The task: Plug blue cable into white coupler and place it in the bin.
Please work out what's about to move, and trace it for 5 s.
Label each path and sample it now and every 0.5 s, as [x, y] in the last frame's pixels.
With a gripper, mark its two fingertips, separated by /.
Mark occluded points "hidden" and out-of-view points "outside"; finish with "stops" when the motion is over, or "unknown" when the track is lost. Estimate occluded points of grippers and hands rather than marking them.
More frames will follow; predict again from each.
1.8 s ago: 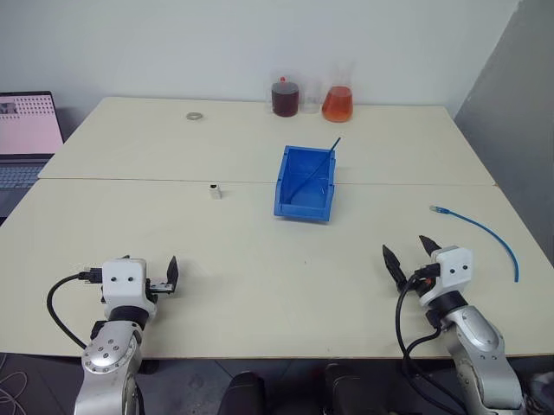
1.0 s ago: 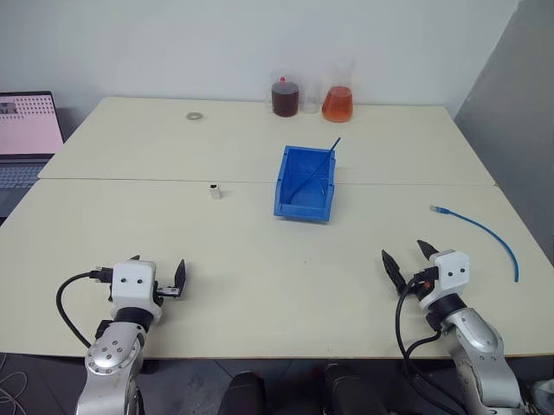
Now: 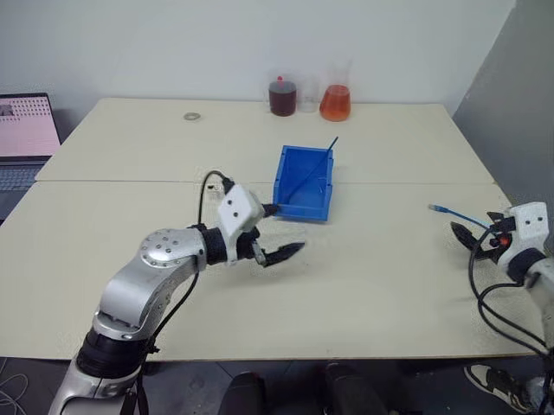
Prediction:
blue ethernet cable: [486, 232] [485, 231] [485, 230] [469, 244] [399, 256] [334, 260] [317, 262] [316, 265] [315, 266] [315, 266] [330, 247]
left gripper: [281, 207]/[306, 243] [310, 217]/[326, 257] [339, 227]/[347, 271] [312, 231]/[321, 272] [259, 256]/[272, 293] [219, 274]/[236, 306] [216, 271]/[234, 301] [230, 263]/[247, 292] [242, 263]/[254, 283] [252, 270]/[256, 275] [263, 261]/[268, 265]
right gripper: [450, 221]/[486, 213] [466, 232]/[486, 227] [482, 243]/[486, 241] [473, 252]/[475, 250] [405, 259]/[406, 256] [341, 262]/[343, 260] [325, 269]/[328, 258] [325, 288]/[330, 256] [325, 293]/[330, 253] [323, 290]/[330, 249] [320, 284]/[329, 247]

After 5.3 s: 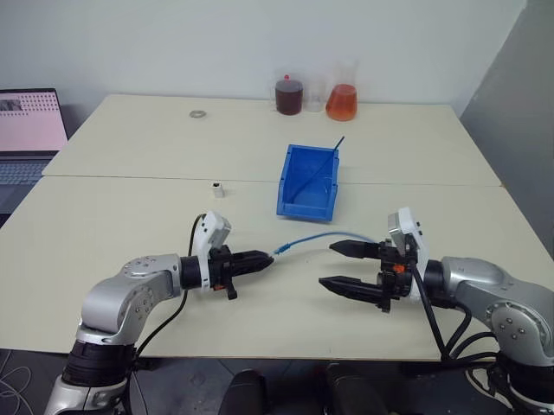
blue ethernet cable: [338, 235] [357, 210] [373, 196] [390, 182] [394, 182] [394, 184] [391, 187] [397, 185] stops
left gripper: [269, 255]/[274, 259] [279, 243]/[283, 246] [284, 236]/[288, 239] [289, 230]/[293, 233] [291, 230]/[295, 233] [289, 231]/[296, 237] [281, 236]/[290, 246] [235, 235]/[257, 245] [196, 209]/[232, 212] [196, 191]/[229, 193] [201, 187]/[228, 189]
right gripper: [319, 280]/[329, 246] [307, 270]/[320, 242] [298, 248]/[313, 229] [288, 227]/[306, 216] [292, 224]/[297, 220] [292, 224]/[295, 221] [291, 226]/[294, 223] [300, 218]/[303, 215] [304, 214]/[308, 211] stops

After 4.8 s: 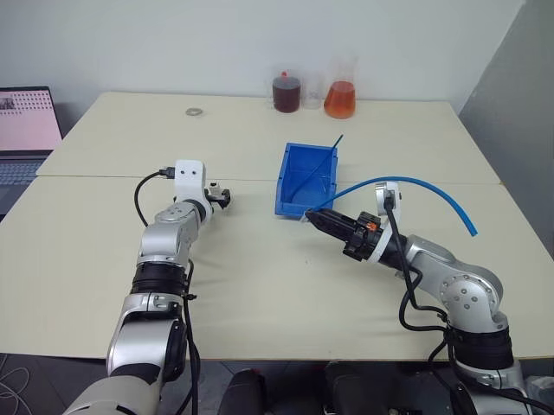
blue ethernet cable: [400, 184] [400, 184] [400, 185] [410, 214] [390, 258] [346, 269] [324, 284] [319, 293] [316, 294] [317, 293] [321, 294]
small white coupler: [215, 191] [215, 191] [215, 191] [247, 246] [263, 283] [267, 282] stops
left gripper: [197, 188]/[228, 190] [206, 187]/[227, 189] [209, 189]/[219, 190] [247, 240]/[253, 252] [264, 276]/[267, 294] [268, 275]/[271, 293] stops
right gripper: [304, 214]/[307, 211] [304, 214]/[308, 211] [306, 214]/[309, 212] [315, 246]/[319, 240] [304, 271]/[307, 263] [276, 267]/[279, 259] [266, 271]/[270, 263] [267, 277]/[270, 269] stops

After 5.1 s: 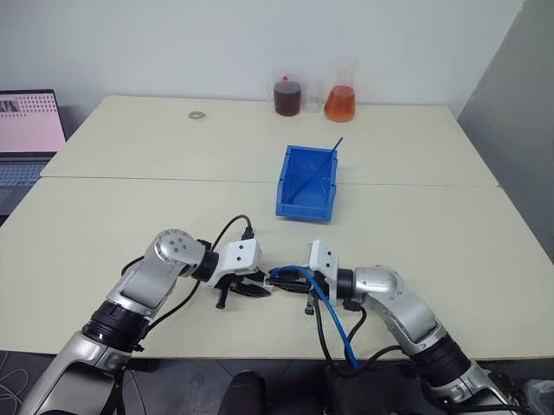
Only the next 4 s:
blue ethernet cable: [322, 295] [318, 297] [314, 299] [311, 300] [306, 308] [309, 304] [370, 166] [332, 150] [306, 163]
small white coupler: [267, 285] [267, 288] [267, 290] [267, 294] [264, 297] [265, 299] [310, 189] [308, 177] [306, 195]
left gripper: [268, 278]/[272, 294] [268, 280]/[272, 297] [268, 282]/[272, 299] [268, 286]/[271, 303] [265, 289]/[269, 306] [259, 289]/[261, 322] [229, 224]/[248, 255] [235, 191]/[259, 218] [244, 188]/[268, 216]
right gripper: [266, 280]/[269, 272] [265, 284]/[268, 276] [265, 287]/[268, 279] [263, 291]/[266, 283] [261, 294]/[263, 286] [261, 295]/[264, 286] [314, 181]/[318, 176] [308, 169]/[311, 164] [312, 158]/[332, 141]

